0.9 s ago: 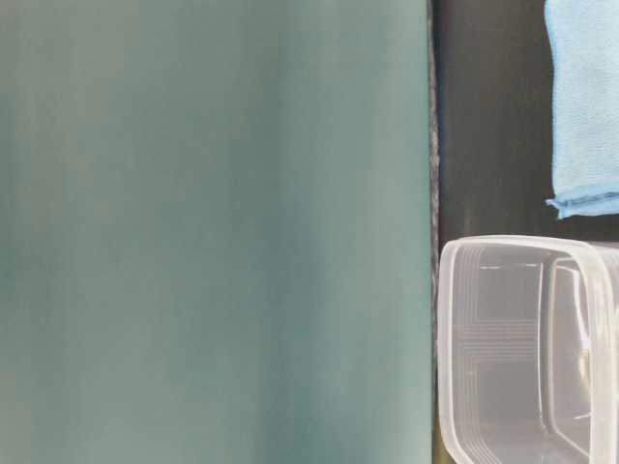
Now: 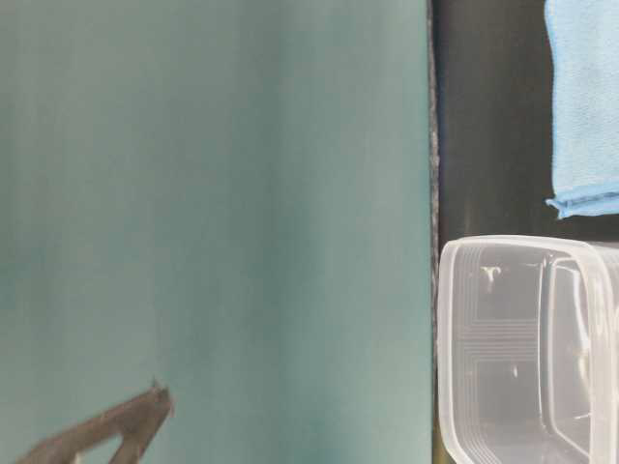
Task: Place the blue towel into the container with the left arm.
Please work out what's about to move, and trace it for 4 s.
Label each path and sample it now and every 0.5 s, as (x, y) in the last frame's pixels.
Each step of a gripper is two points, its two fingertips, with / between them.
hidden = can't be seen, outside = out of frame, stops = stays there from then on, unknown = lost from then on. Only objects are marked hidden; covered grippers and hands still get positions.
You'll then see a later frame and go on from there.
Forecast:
light blue folded towel: (590, 102) (590, 102) (590, 102) (590, 102) (568, 101) (512, 99) (456, 97) (353, 273) (399, 351)
black and white robot gripper: (166, 397)/(160, 391) (268, 267)/(263, 260) (370, 138)/(367, 130) (524, 105)/(523, 95) (585, 86)/(585, 75) (500, 88)/(498, 79) (415, 90)/(412, 83) (313, 287)/(309, 283) (362, 384)/(357, 379)

